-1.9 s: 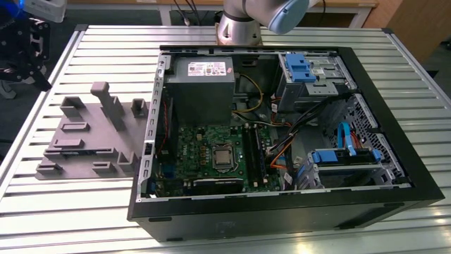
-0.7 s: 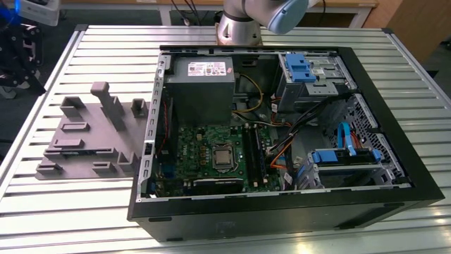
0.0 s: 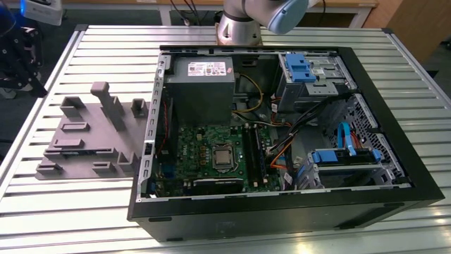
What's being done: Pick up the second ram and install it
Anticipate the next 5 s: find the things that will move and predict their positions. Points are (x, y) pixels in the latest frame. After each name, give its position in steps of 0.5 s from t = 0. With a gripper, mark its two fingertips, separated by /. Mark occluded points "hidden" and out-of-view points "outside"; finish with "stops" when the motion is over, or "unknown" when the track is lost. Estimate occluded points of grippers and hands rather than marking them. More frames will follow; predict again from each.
gripper: (40, 96)/(39, 96) (43, 94)/(38, 101) (46, 92)/(36, 107) (48, 93)/(37, 112) (50, 96)/(39, 114) (51, 99)/(41, 118) (52, 103)/(42, 122) (54, 106)/(44, 125) (56, 109)/(47, 127) (58, 111)/(49, 129) (59, 113)/(51, 132)

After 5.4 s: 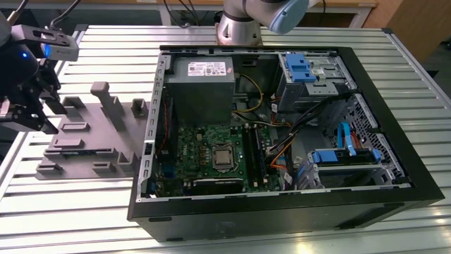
gripper: (60, 115)/(52, 133) (62, 118)/(54, 136) (64, 121)/(56, 139) (66, 124)/(58, 142) (66, 126)/(59, 144) (67, 127)/(59, 145) (68, 128)/(61, 146) (70, 130)/(63, 148) (72, 133)/(66, 150) (74, 134)/(67, 152) (75, 135)/(68, 153)

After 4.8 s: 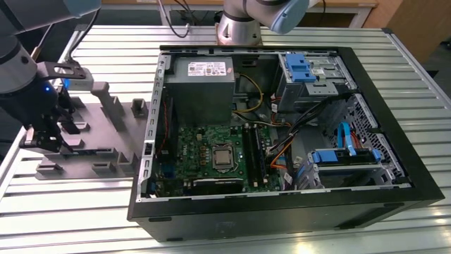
gripper: (74, 135)/(68, 153) (75, 136)/(69, 154) (77, 138)/(71, 156) (79, 140)/(73, 158) (81, 142)/(75, 159) (81, 142)/(75, 159) (82, 142)/(75, 160) (82, 143)/(76, 160) (83, 145)/(77, 159) stops

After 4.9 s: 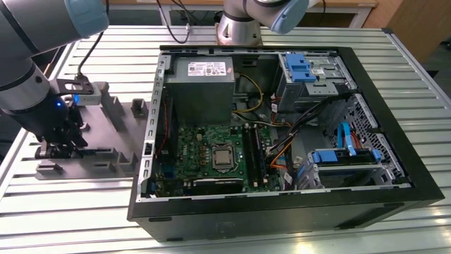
RAM stick: (80, 152) (77, 152) (77, 152) (77, 152) (77, 152) (77, 152) (77, 151) (77, 151) (77, 150) (75, 149) (73, 147)

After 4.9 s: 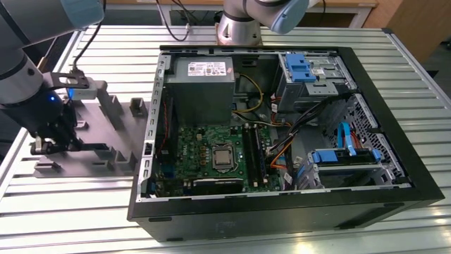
RAM stick: (73, 147) (70, 143) (65, 138) (61, 133) (54, 126) (47, 119) (40, 112) (34, 105) (27, 97) (22, 90) (17, 83)
gripper: (76, 148)/(76, 150) (72, 145)/(72, 146) (68, 140)/(67, 141) (63, 135)/(62, 136) (57, 129)/(57, 130) (51, 122)/(50, 123) (44, 114)/(43, 116) (37, 107)/(36, 109) (30, 100)/(29, 102) (23, 92)/(22, 94) (17, 86)/(15, 87)

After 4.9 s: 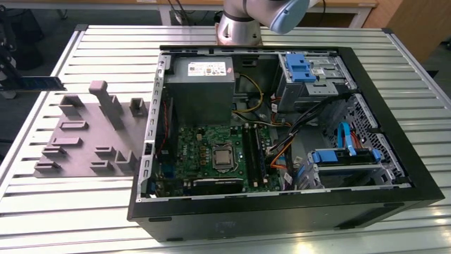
RAM stick: (18, 84) (15, 82) (14, 81) (15, 80) (17, 80) (19, 80) (21, 80) (23, 80) (24, 80) (26, 80) (28, 80)
gripper: (18, 87)/(16, 88) (16, 84)/(14, 86) (15, 84)/(14, 86) (15, 84)/(14, 86) (17, 84)/(15, 86) (20, 84)/(19, 85) (23, 84)/(22, 85) (24, 84)/(23, 85) (25, 84)/(24, 85) (27, 84)/(26, 85) (30, 84)/(29, 85)

